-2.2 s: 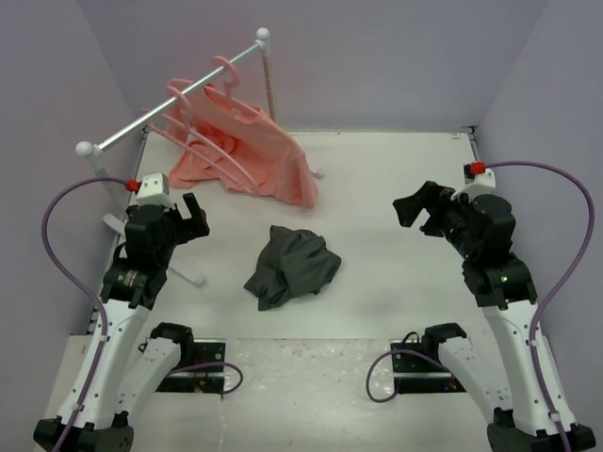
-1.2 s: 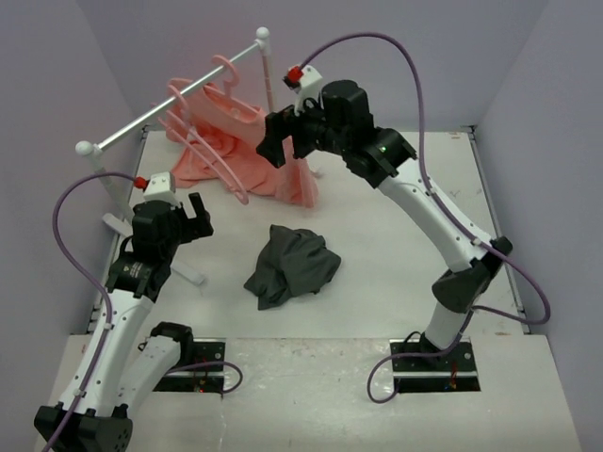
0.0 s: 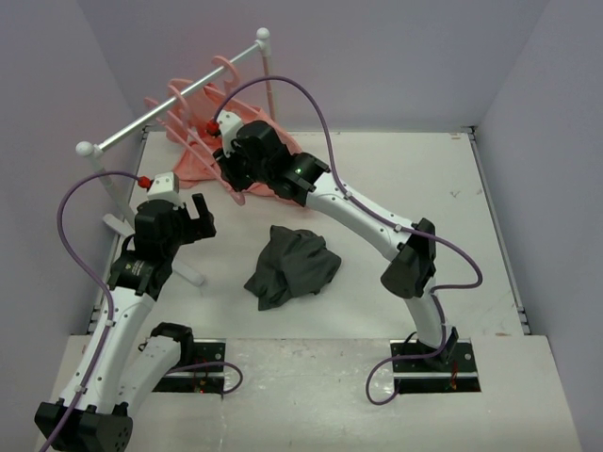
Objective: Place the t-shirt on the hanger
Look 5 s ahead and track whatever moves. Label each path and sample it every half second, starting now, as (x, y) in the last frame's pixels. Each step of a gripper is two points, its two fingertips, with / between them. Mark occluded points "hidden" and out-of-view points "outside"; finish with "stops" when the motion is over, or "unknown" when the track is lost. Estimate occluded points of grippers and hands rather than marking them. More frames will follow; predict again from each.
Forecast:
pink plastic hanger: (195, 148) (190, 150) (205, 149) (228, 150) (278, 156) (353, 167) (372, 174) (376, 176) (384, 175) (410, 174) (407, 177)
robot's left gripper: (176, 222)/(211, 216) (176, 222)/(211, 216) (177, 222)/(212, 216) (182, 219)/(217, 215) (193, 219)/(226, 217) (272, 256)/(300, 263) (297, 259)/(297, 259) (287, 220)/(287, 220) (259, 289)/(286, 298) (286, 237)/(318, 248) (296, 261)/(304, 265)
robot's right gripper: (223, 177)/(229, 171) (226, 180)/(227, 179) (234, 175)/(235, 174) (255, 170)/(256, 169) (316, 198)/(317, 197) (392, 205)/(394, 205) (391, 215)/(392, 214) (397, 212)/(399, 212) (401, 214)/(403, 214) (402, 216)/(403, 216) (409, 217)/(410, 217)

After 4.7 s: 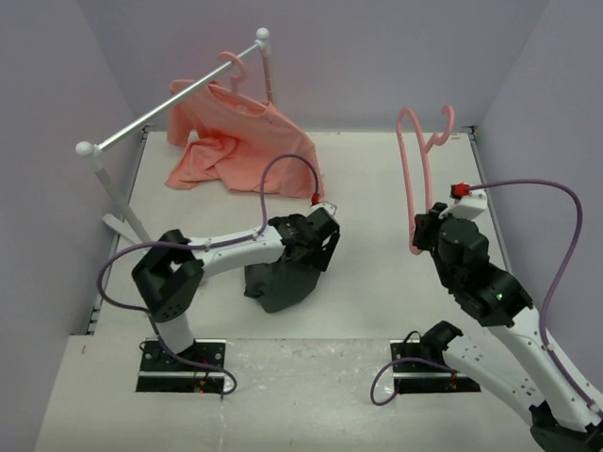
pink plastic hanger: (421, 173) (400, 179) (383, 184) (385, 185) (384, 186) (359, 205) (337, 227) (337, 234) (337, 239) (334, 247) (323, 234)
dark grey t-shirt: (285, 268) (282, 269) (280, 269) (281, 270) (281, 267) (275, 255) (269, 247) (269, 251) (269, 252) (269, 251) (269, 247)
robot's left gripper: (293, 250)/(320, 262) (296, 255)/(303, 258) (290, 259)/(303, 265) (308, 238)/(327, 249) (305, 247)/(309, 250) (283, 221)/(283, 221) (269, 210)/(269, 210) (265, 227)/(270, 226) (268, 226)/(268, 226) (268, 219)/(268, 219) (269, 208)/(269, 208)
robot's right gripper: (417, 215)/(419, 215) (402, 218)/(403, 218) (390, 221)/(392, 221) (390, 222)/(392, 222) (394, 221)/(396, 221) (381, 245)/(382, 244) (368, 263)/(369, 262) (368, 267)/(369, 267) (371, 272)/(372, 272) (368, 279)/(369, 278) (356, 269)/(357, 269)

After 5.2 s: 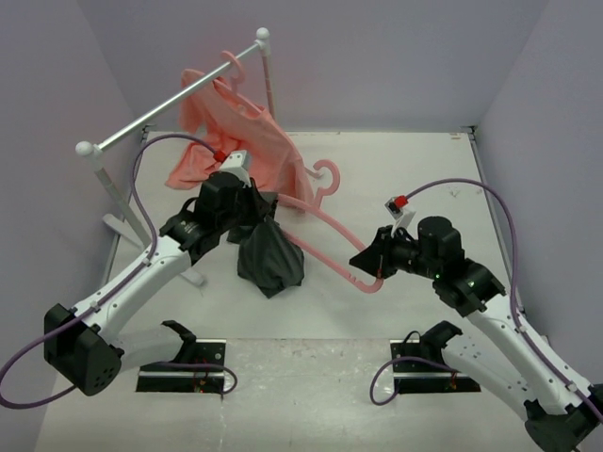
pink plastic hanger: (318, 229) (311, 215) (290, 209) (279, 187) (280, 176) (291, 186) (283, 221) (285, 224) (284, 212) (277, 186) (271, 181)
dark grey t-shirt: (269, 246) (269, 238) (265, 235) (263, 215) (255, 199) (261, 207) (253, 237) (253, 244) (253, 245) (257, 236) (254, 235)
robot's left gripper: (269, 206)/(269, 206) (277, 201)/(277, 201) (281, 213)/(281, 213) (252, 183)/(252, 183) (226, 161)/(264, 178) (240, 133)/(271, 170) (278, 183)/(285, 221) (285, 223)/(285, 224) (278, 210)/(278, 211) (273, 191)/(274, 191) (265, 188)/(265, 188)
robot's right gripper: (351, 260)/(352, 259) (341, 248)/(342, 247) (321, 243)/(321, 243) (312, 223)/(313, 222) (323, 219)/(323, 218) (343, 227)/(343, 226) (350, 232)/(350, 231) (350, 233)/(350, 231) (356, 202)/(375, 186) (309, 229)/(322, 229) (285, 209)/(304, 213)

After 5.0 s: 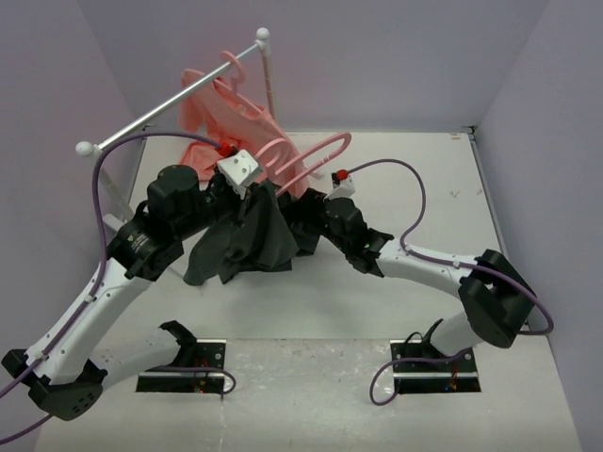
pink plastic hanger: (271, 181) (267, 189) (275, 199) (290, 201) (302, 208) (317, 235) (320, 243) (345, 220) (357, 208) (351, 208) (335, 217)
dark grey t-shirt: (254, 234) (257, 233) (282, 227) (295, 226) (294, 233) (316, 251) (319, 259) (343, 253) (354, 249) (353, 251) (344, 259)
robot's left gripper: (266, 188)/(267, 188) (256, 194)/(257, 194) (263, 209)/(263, 209) (284, 211)/(284, 211) (299, 206)/(299, 206) (310, 235)/(310, 235) (305, 210)/(314, 236) (212, 191)/(246, 199) (264, 202)/(264, 202) (226, 188)/(234, 188) (303, 171)/(311, 205)
robot's right gripper: (283, 210)/(301, 214) (327, 195)/(327, 195) (364, 162)/(364, 162) (358, 163)/(358, 163) (356, 194)/(370, 196) (337, 203)/(343, 185) (320, 196)/(320, 196) (370, 173)/(370, 172) (382, 164)/(382, 163) (380, 165)/(381, 164) (338, 182)/(338, 181)

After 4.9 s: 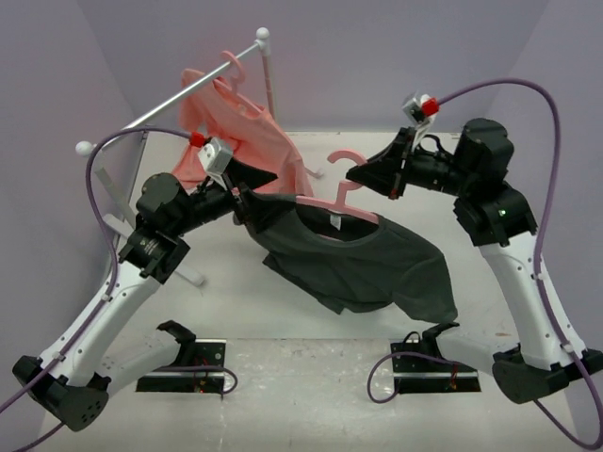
pink plastic hanger: (337, 215) (325, 226) (321, 225) (320, 223) (319, 225) (315, 222) (298, 218) (290, 217) (288, 211) (275, 202) (217, 176)
dark grey t-shirt: (347, 258) (333, 261) (329, 260) (327, 259) (324, 260) (320, 258) (302, 254) (291, 252) (291, 249) (285, 243) (247, 225)
robot's left gripper: (278, 176)/(295, 202) (331, 195)/(330, 206) (331, 190)/(330, 212) (328, 183)/(333, 210) (323, 184)/(329, 211) (333, 212)/(333, 212) (307, 200)/(307, 200) (304, 206)/(304, 207) (300, 195)/(300, 197) (220, 125)/(254, 139) (103, 138)/(153, 149)
robot's right gripper: (349, 172)/(349, 171) (328, 186)/(329, 185) (328, 183)/(328, 182) (329, 181)/(329, 181) (333, 185)/(333, 184) (328, 185)/(328, 184) (354, 211)/(357, 185) (338, 235)/(337, 223) (333, 218)/(333, 217) (332, 213)/(332, 212) (258, 190)/(259, 189)

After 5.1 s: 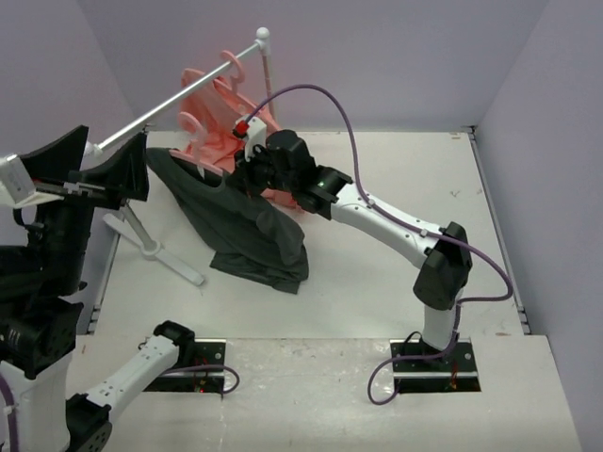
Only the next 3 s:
pink plastic hanger: (204, 169) (192, 129) (187, 143) stops
dark grey t-shirt: (237, 220) (214, 191) (204, 193) stops
robot's left gripper: (89, 124)/(143, 130) (121, 123)/(173, 122) (96, 128)/(149, 122) (122, 140)/(171, 138) (144, 231)/(185, 227) (150, 237)/(188, 232) (151, 238)/(189, 232)
robot's right gripper: (229, 180)/(230, 179) (208, 144)/(209, 144) (208, 160)/(209, 159) (220, 185)/(248, 165) (392, 223)/(429, 223) (430, 247)/(465, 251) (421, 246)/(456, 250)

